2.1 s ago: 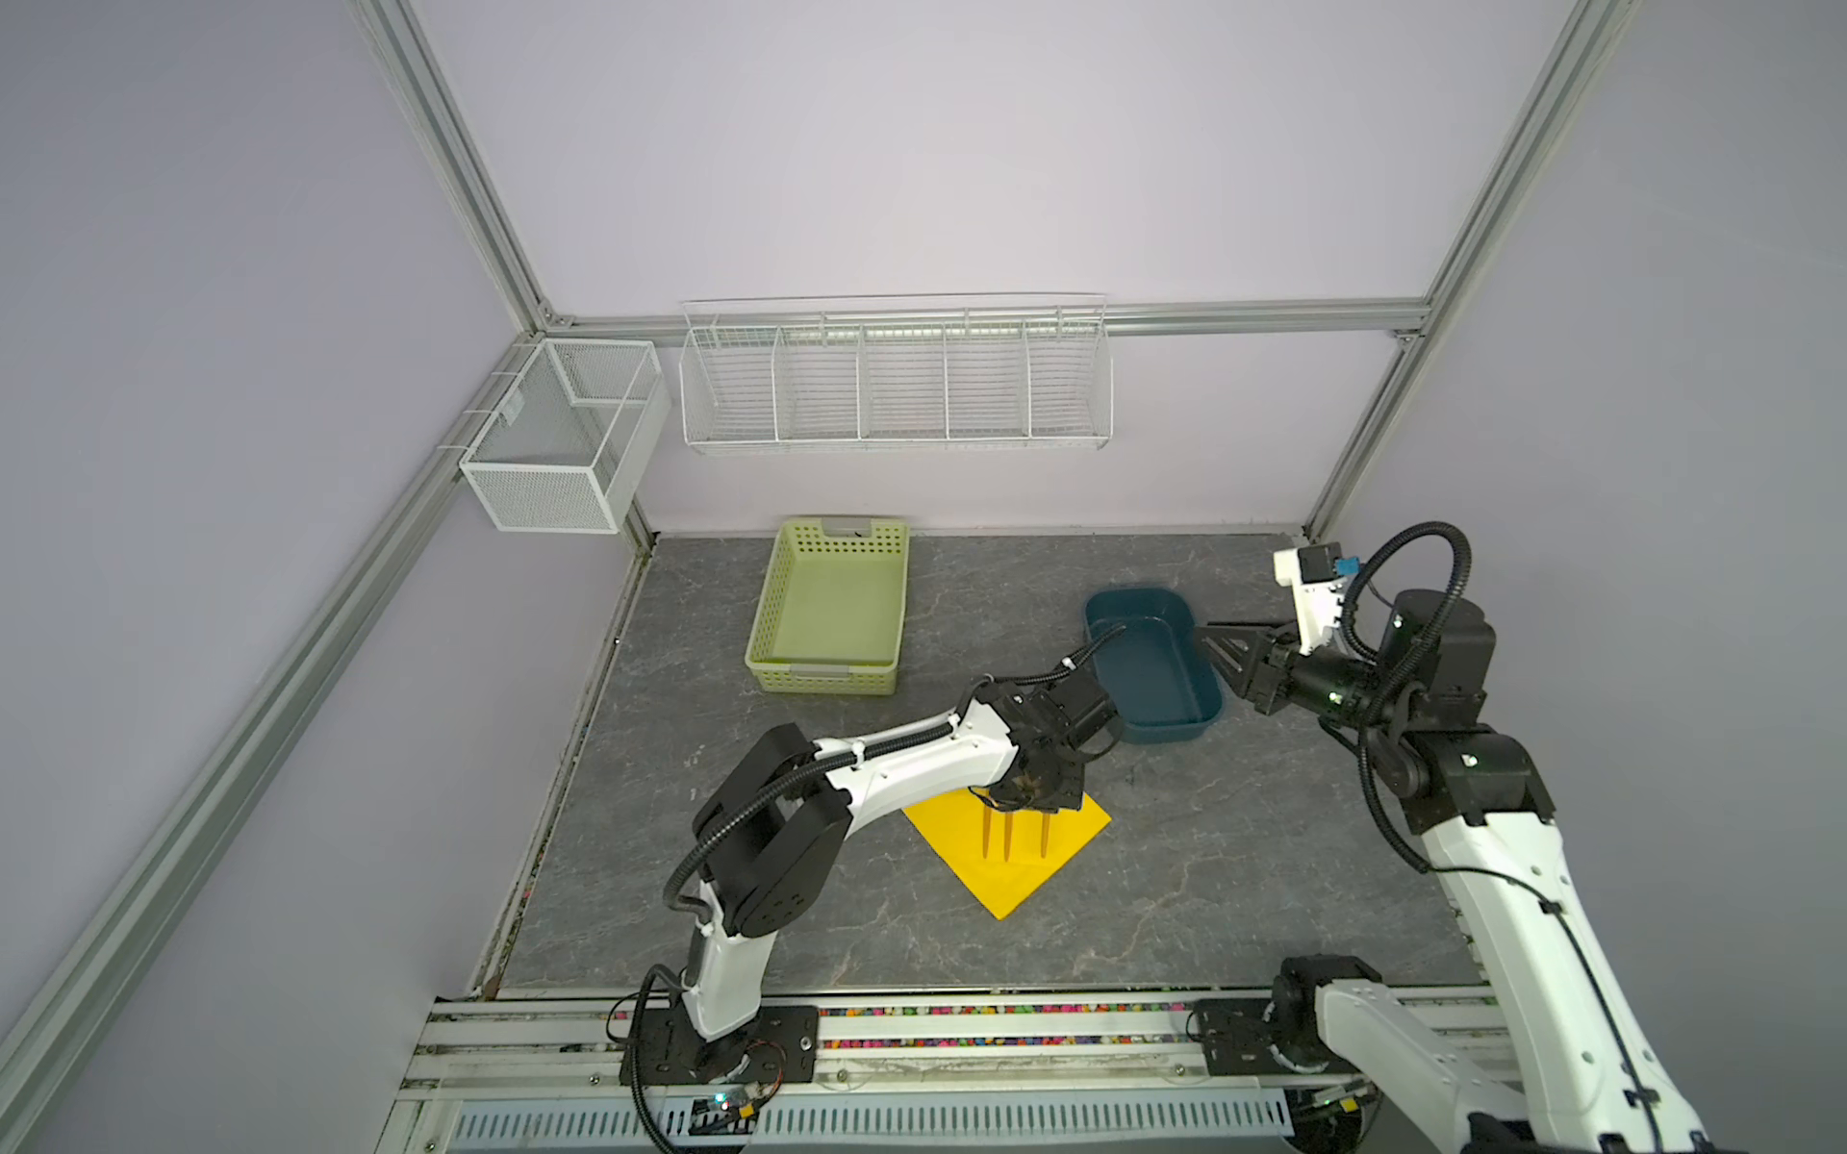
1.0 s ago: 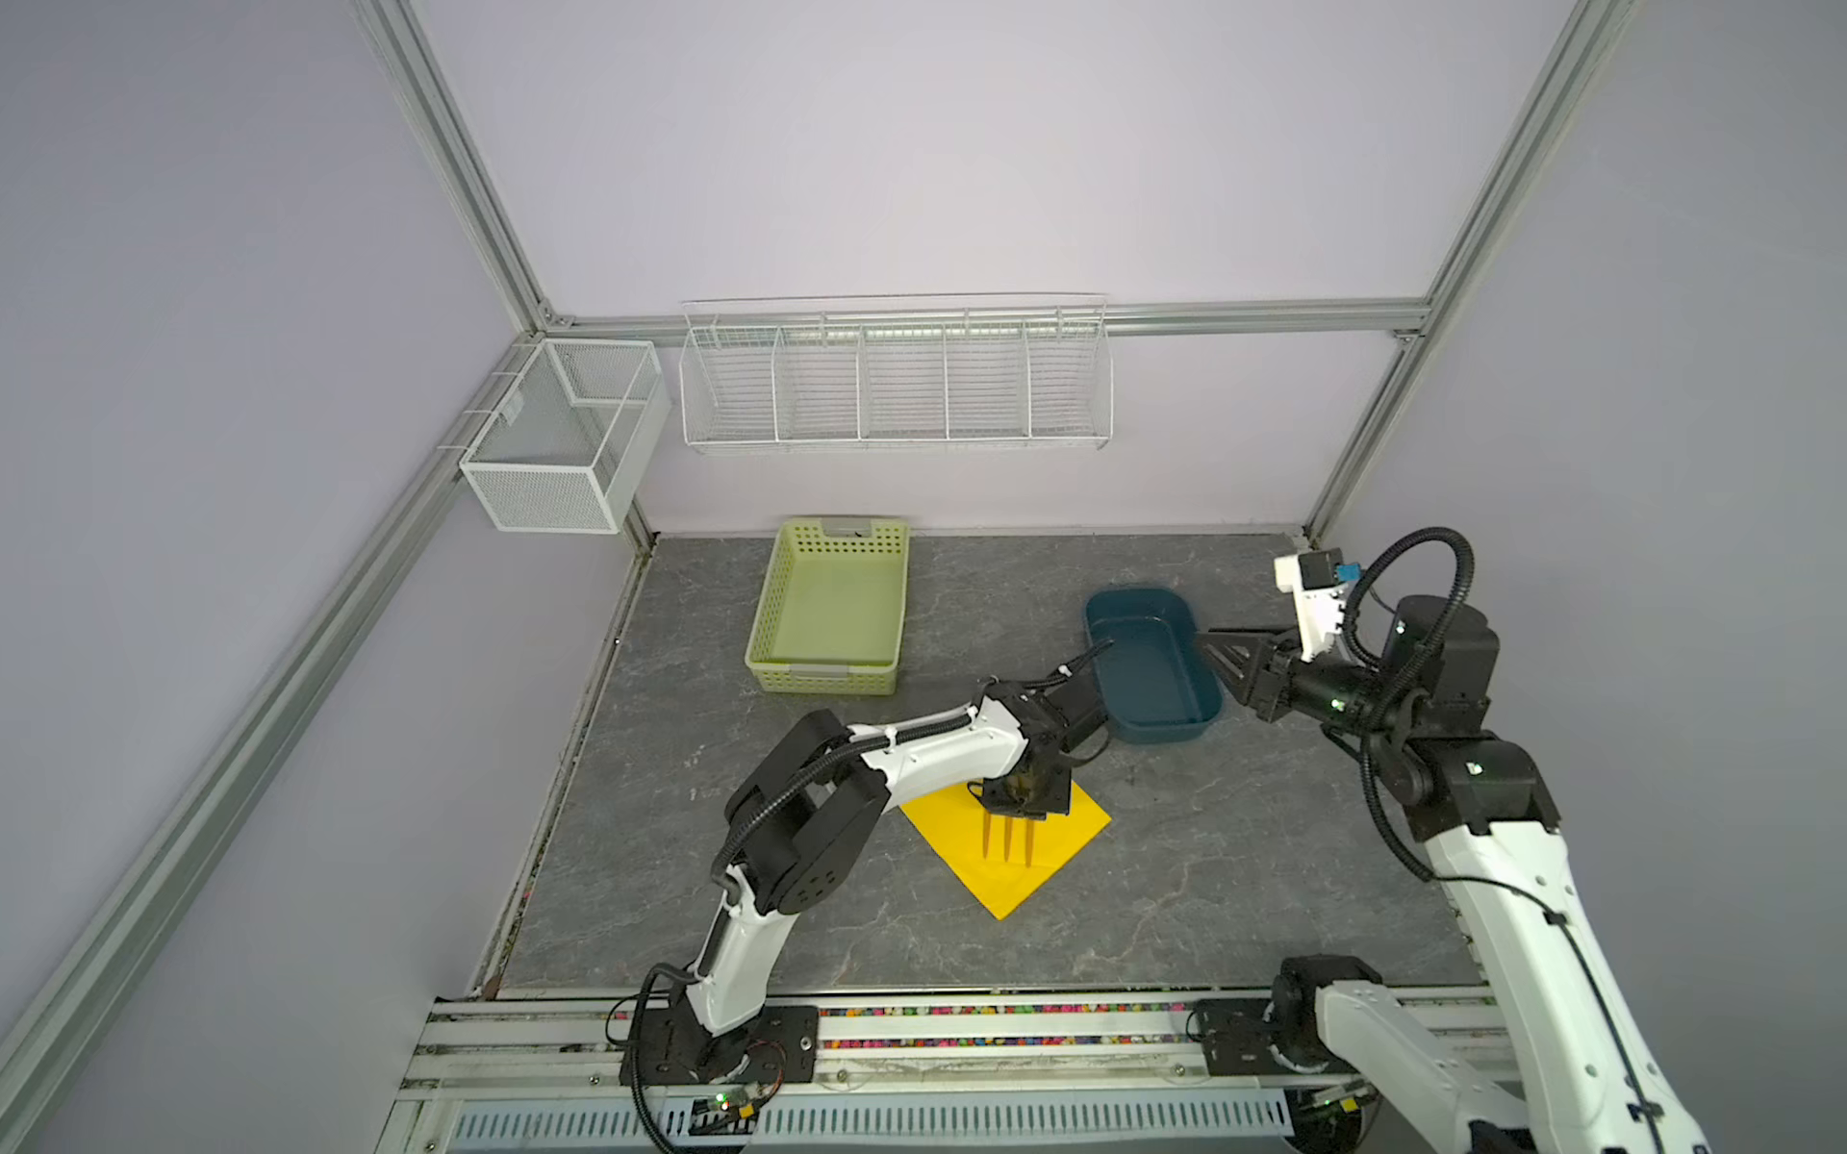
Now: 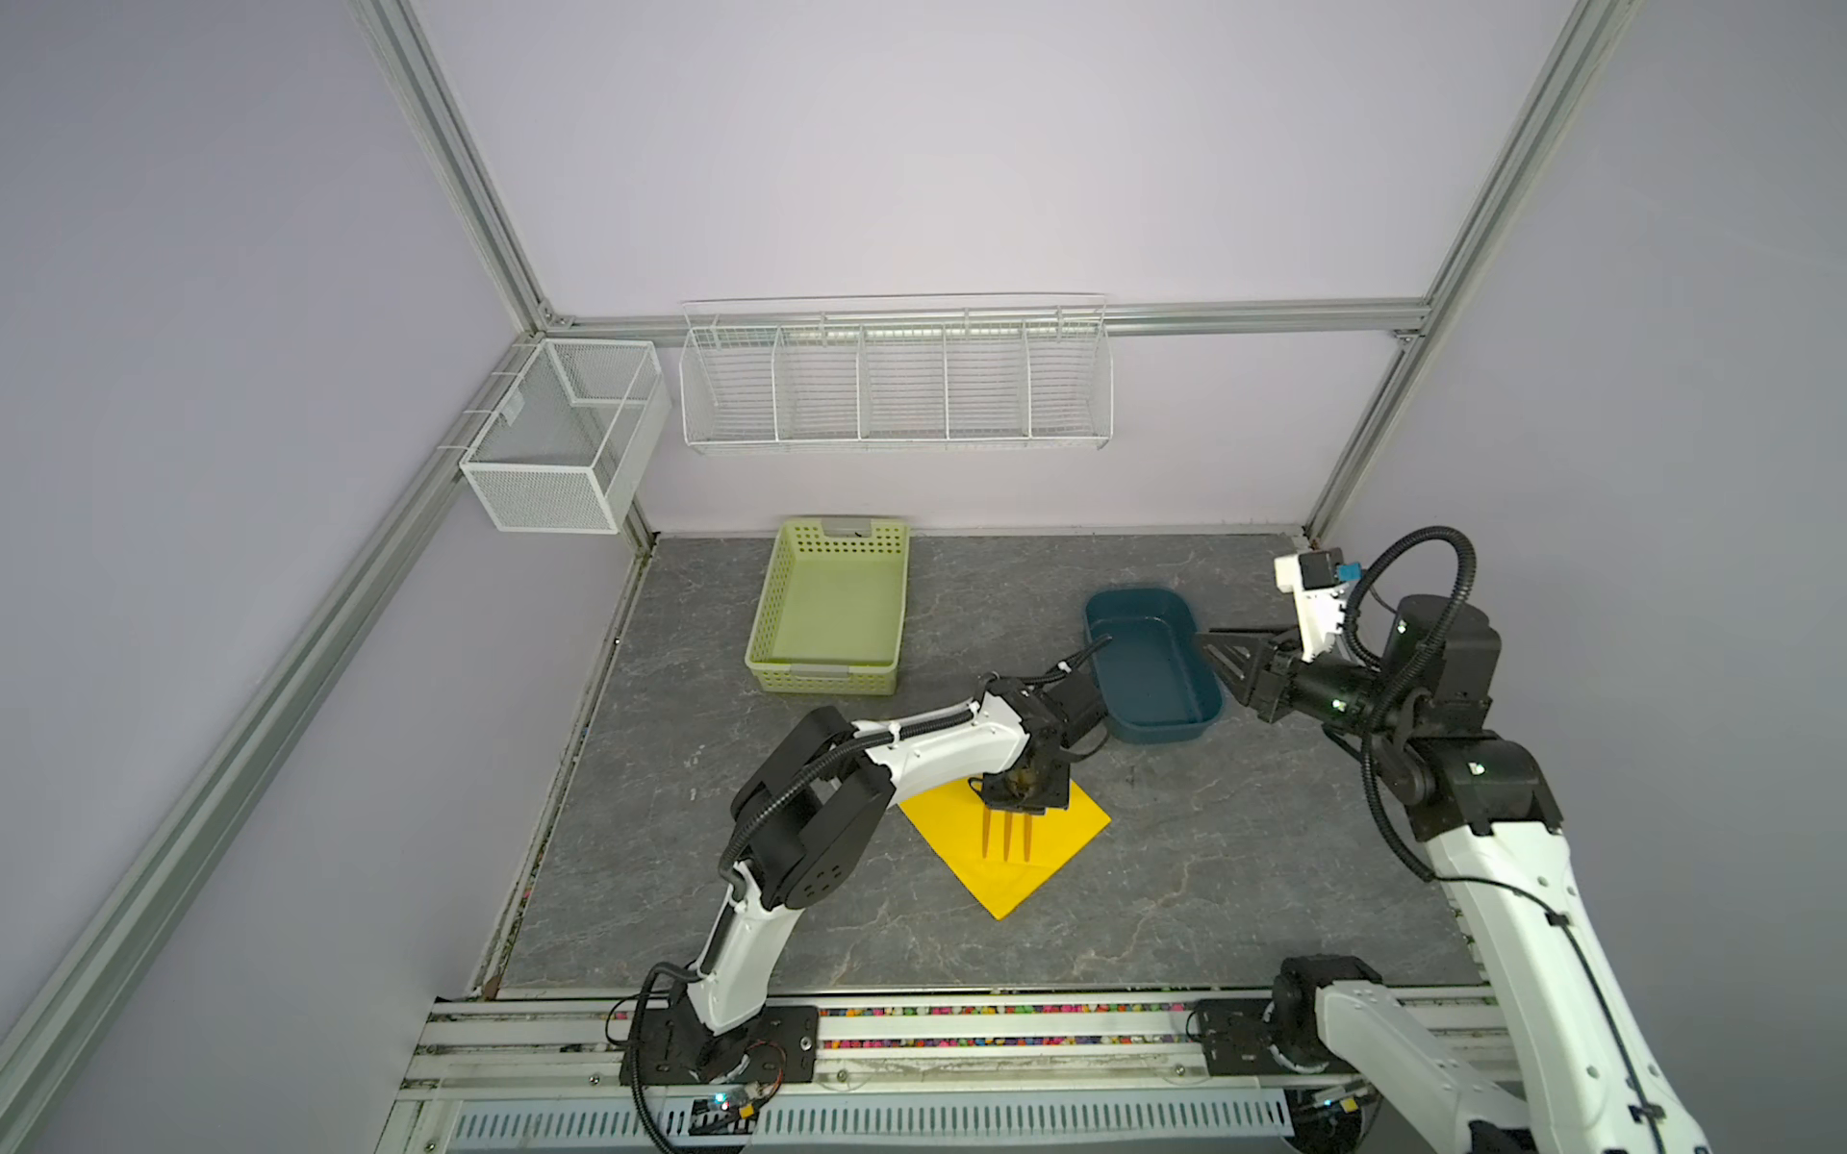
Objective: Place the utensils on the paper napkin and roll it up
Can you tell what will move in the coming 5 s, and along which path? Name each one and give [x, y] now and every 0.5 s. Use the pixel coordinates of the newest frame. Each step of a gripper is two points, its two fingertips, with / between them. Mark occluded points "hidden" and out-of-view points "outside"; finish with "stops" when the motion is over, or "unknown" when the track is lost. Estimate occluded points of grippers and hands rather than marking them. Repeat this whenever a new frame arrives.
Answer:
left gripper: [1022, 811]/[1033, 811] [1022, 811]/[1033, 811] [1022, 811]/[1033, 811] [1020, 810]/[1035, 810] [1011, 797]/[1035, 797] [971, 763]/[997, 761] [920, 754]/[946, 744] [869, 744]/[895, 727] stops
right gripper: [1201, 638]/[1209, 629] [1198, 638]/[1206, 629] [1204, 638]/[1212, 629] [1204, 638]/[1212, 629] [1201, 639]/[1209, 630] [1173, 661]/[1183, 651] [1095, 762]/[1108, 750] [1016, 863]/[1033, 848] [1003, 930]/[1019, 916] [997, 933]/[1011, 920] [1011, 927]/[1020, 916]

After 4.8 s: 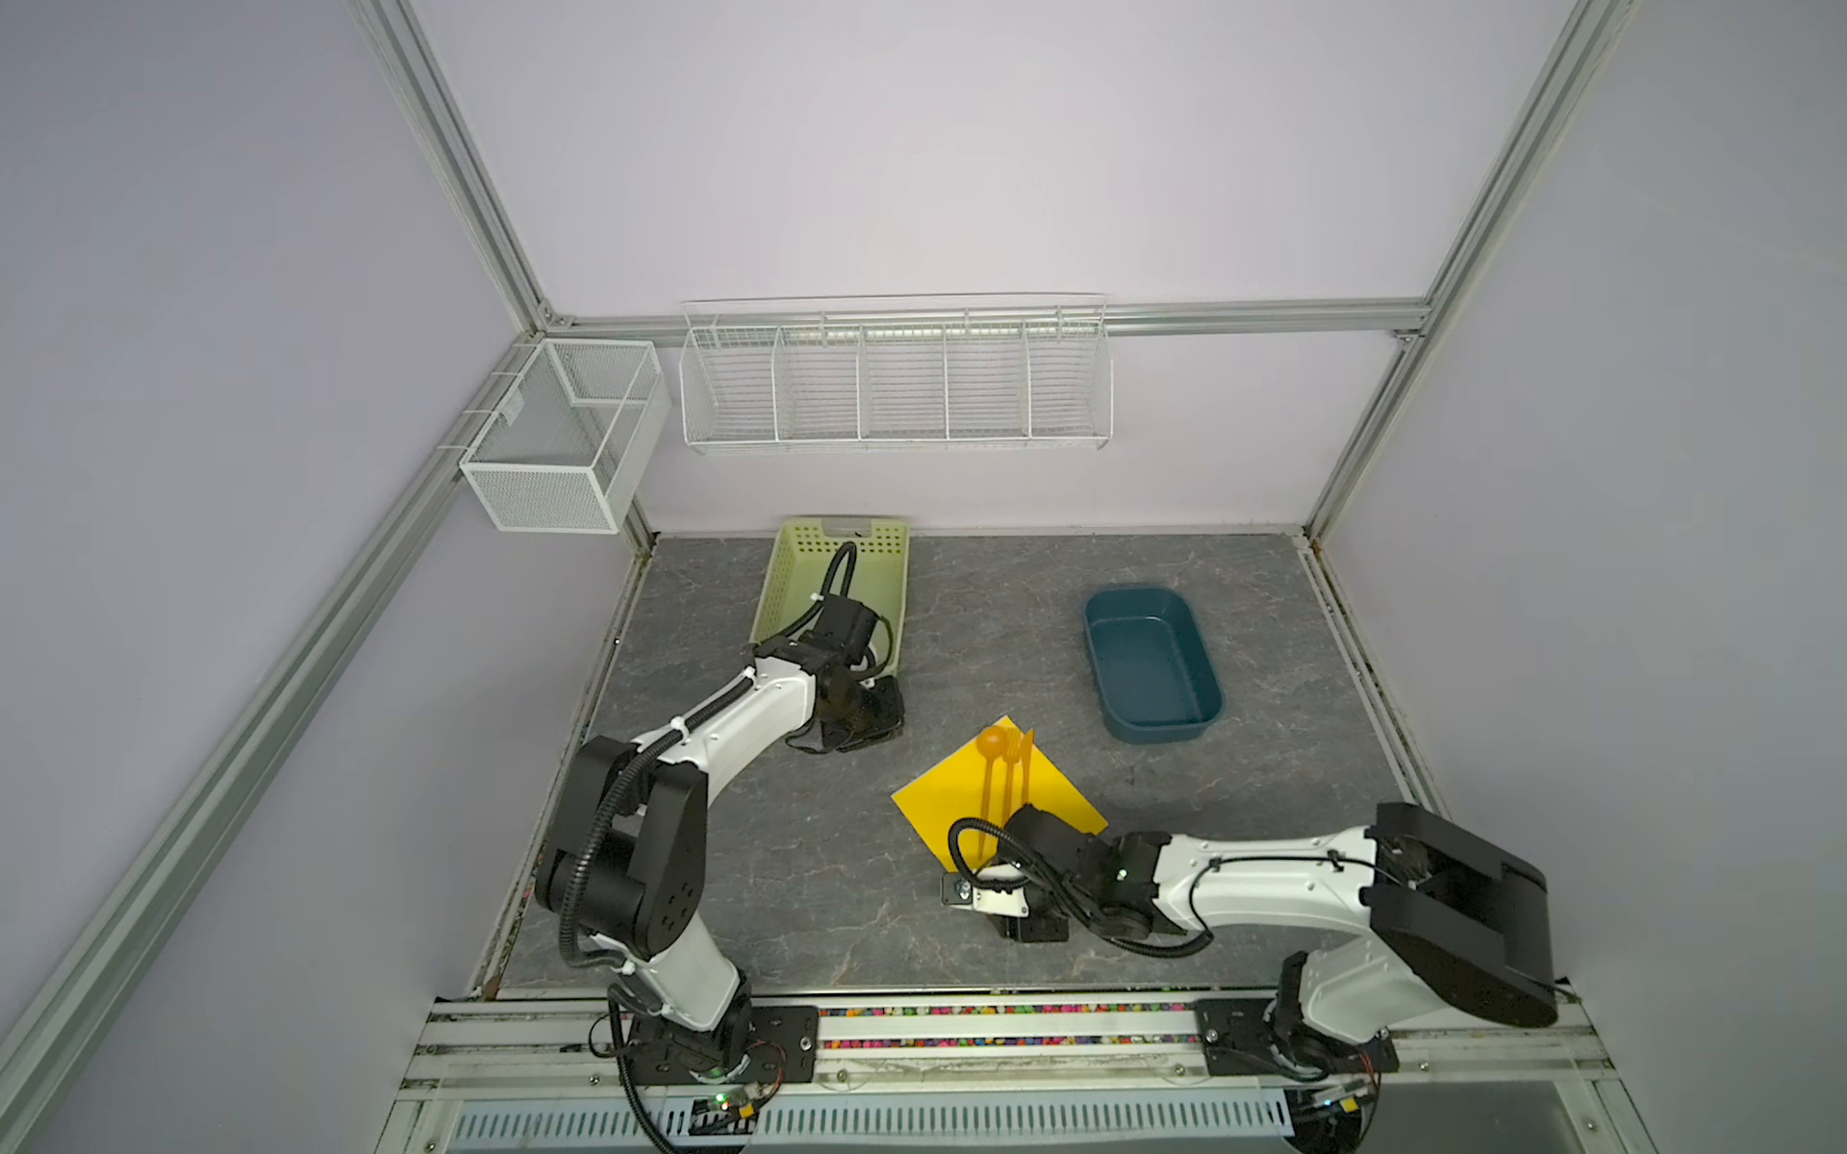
left gripper: [872, 744]/[897, 727] [874, 744]/[900, 727] [886, 756]/[912, 739] [889, 774]/[915, 760] [892, 791]/[918, 780] [892, 799]/[918, 787] [899, 821]/[921, 806] [912, 837]/[929, 820] [926, 840]/[939, 824] stops
right gripper: [1001, 929]/[1013, 917] [1025, 923]/[1030, 915] [1022, 897]/[1027, 889] [1015, 874]/[1021, 865] [1009, 852]/[1015, 843] [1002, 837]/[1007, 828] [995, 826]/[1001, 817] [993, 820]/[998, 812] stops

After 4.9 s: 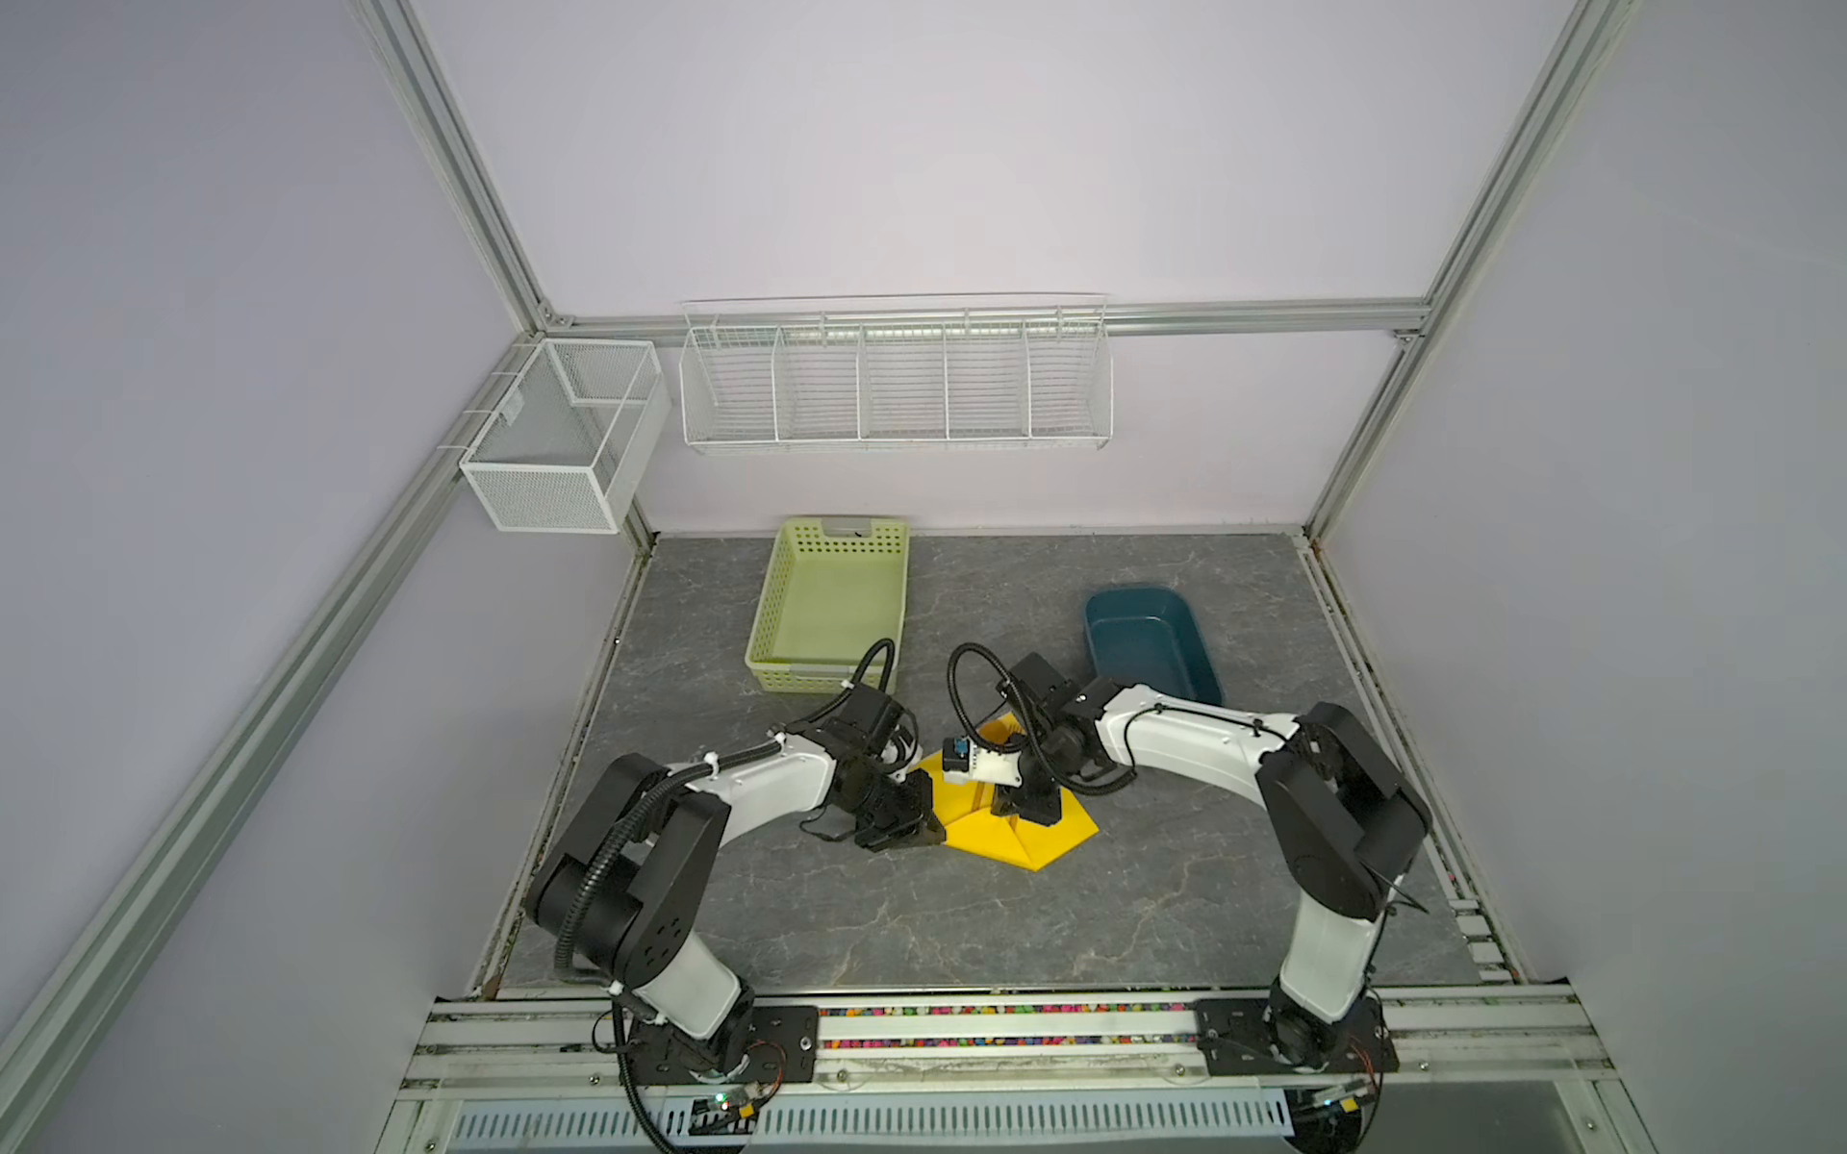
right gripper: [996, 811]/[1001, 802] [997, 808]/[1004, 799] [1002, 801]/[1012, 790] [1003, 818]/[1014, 804] [1007, 857]/[1016, 840] [1018, 862]/[1021, 847] [1026, 867]/[1026, 854] [1034, 872]/[1033, 860] stops

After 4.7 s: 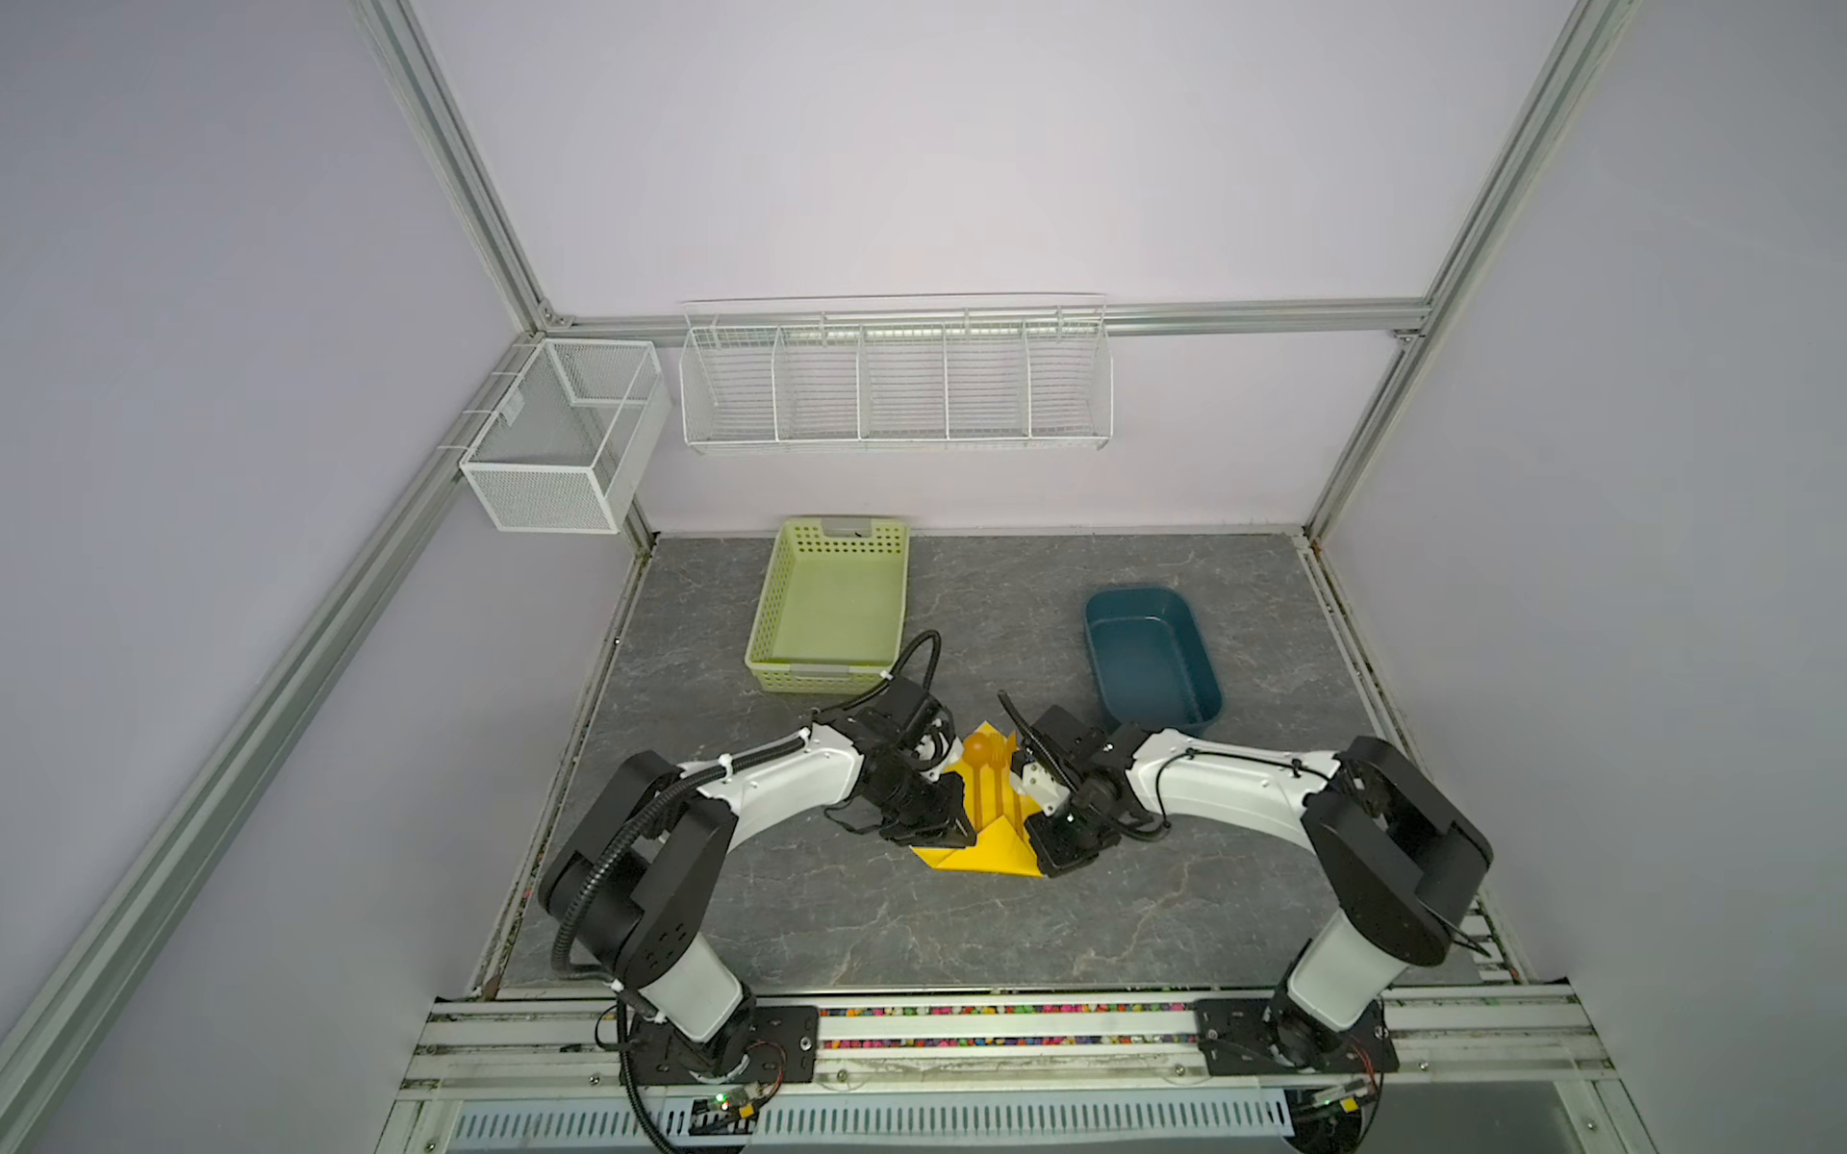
right gripper: [1042, 874]/[1039, 863] [1042, 874]/[1039, 863] [1030, 863]/[1030, 851] [1014, 861]/[1015, 850] [1003, 863]/[1005, 852] [1004, 868]/[1007, 857] [998, 875]/[1001, 863] [997, 879]/[1000, 867] [1005, 877]/[1007, 865] [1014, 875]/[1014, 863] [1024, 872]/[1024, 861]

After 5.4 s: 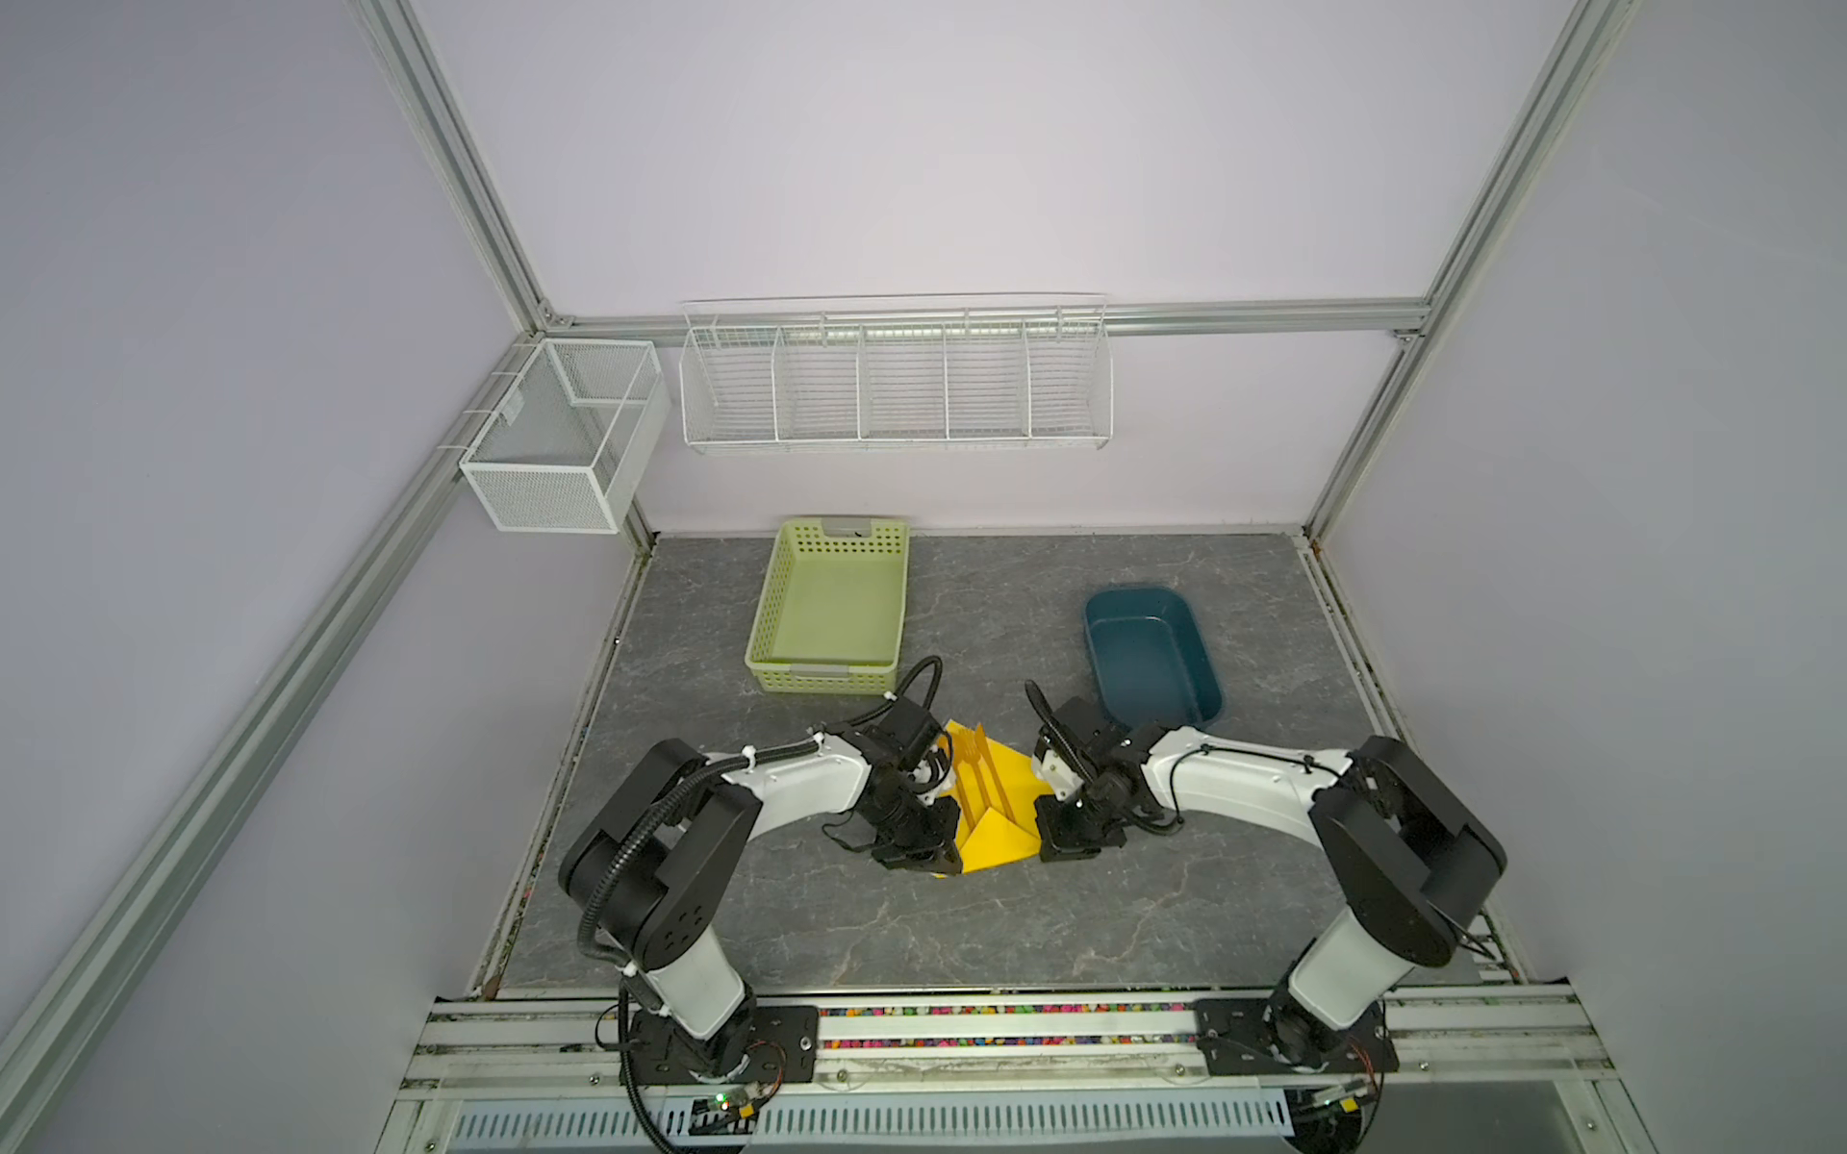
right gripper: [1042, 860]/[1042, 848] [1039, 863]/[1042, 848] [1041, 851]/[1042, 839] [1029, 860]/[1031, 846] [1022, 857]/[1026, 843] [1025, 837]/[1030, 822] [1045, 811]/[1053, 793] [1019, 802]/[1030, 788] [1006, 812]/[1021, 796] [1004, 814]/[1019, 796] [1001, 790]/[1016, 776]

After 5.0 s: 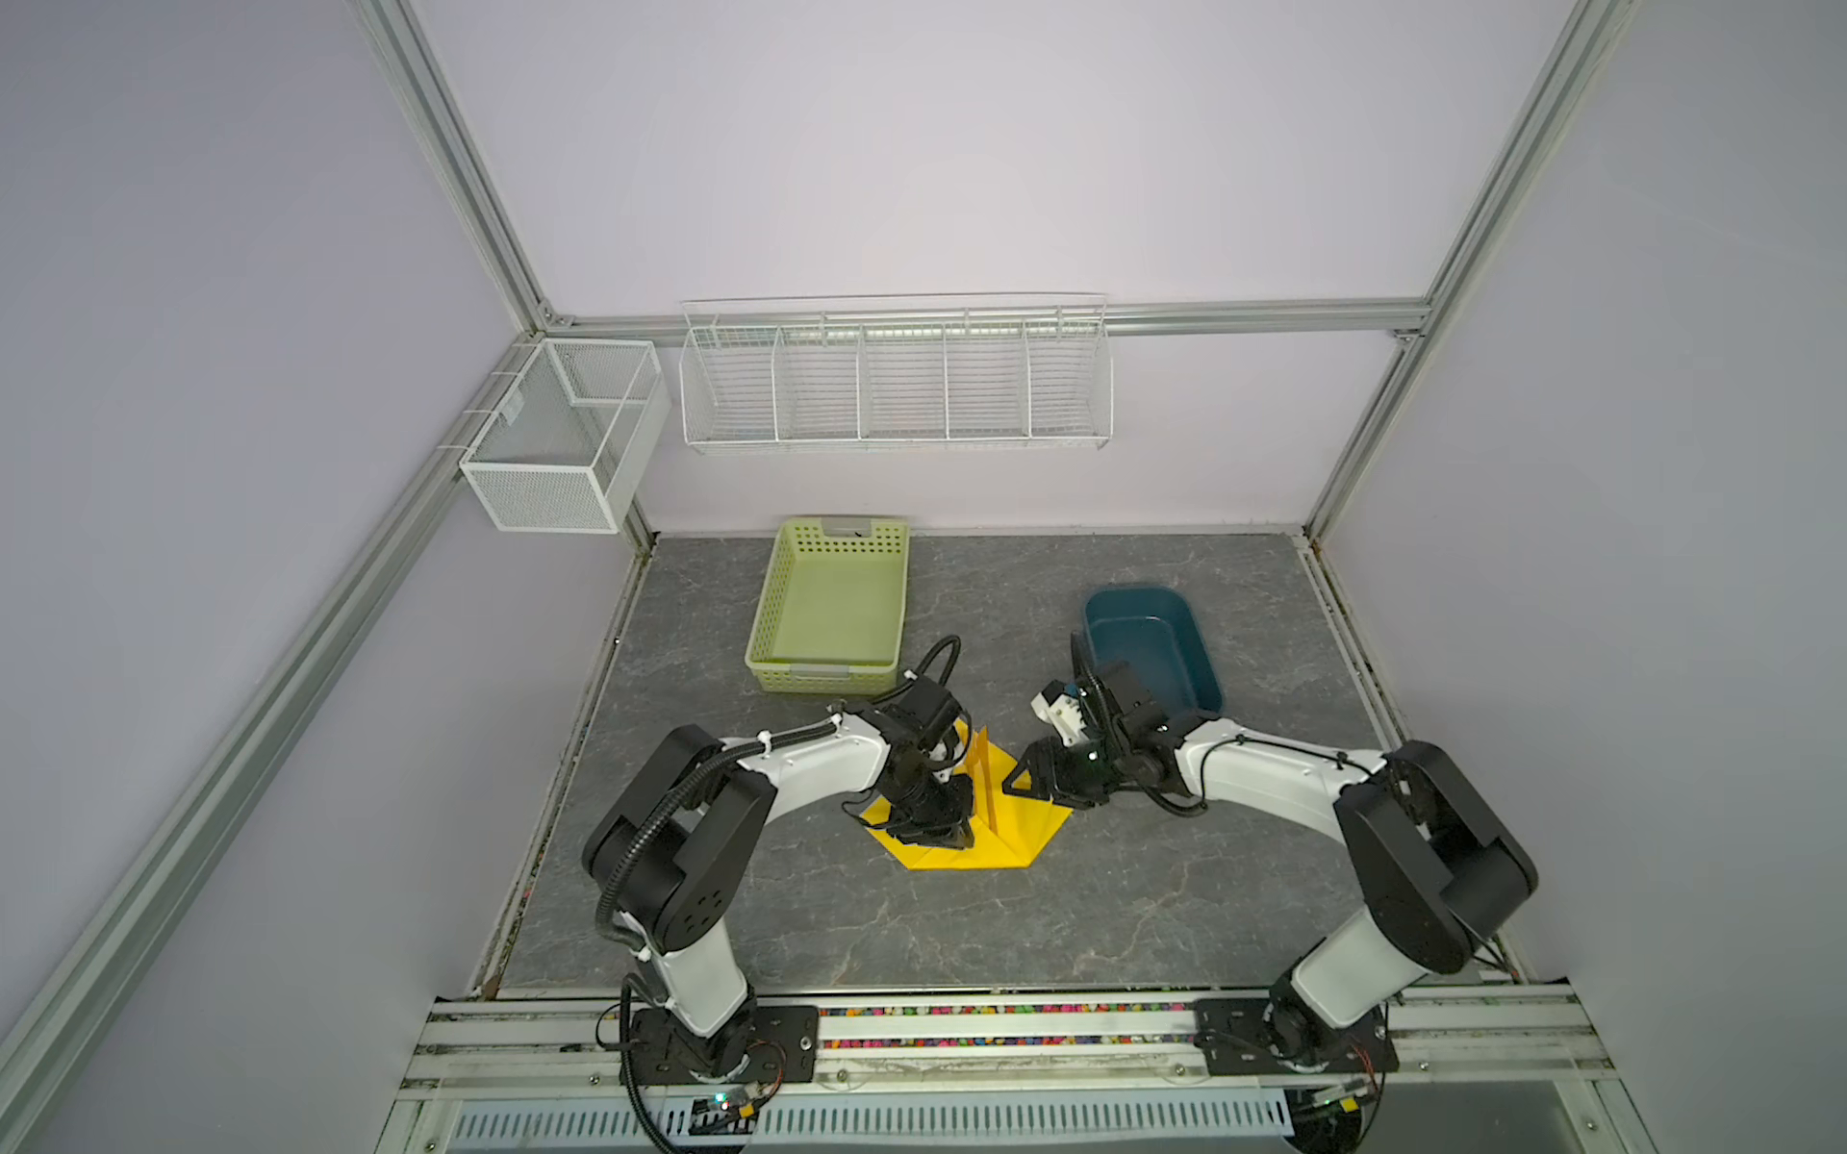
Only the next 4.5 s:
right gripper: [1001, 790]/[1016, 776] [1039, 805]/[1050, 788] [1008, 803]/[1022, 788] [986, 807]/[1000, 793] [993, 834]/[1007, 819] [1004, 840]/[1016, 822] [996, 808]/[1007, 793] [1025, 814]/[1036, 799] [1023, 829]/[1040, 824] [1022, 845]/[1044, 849]

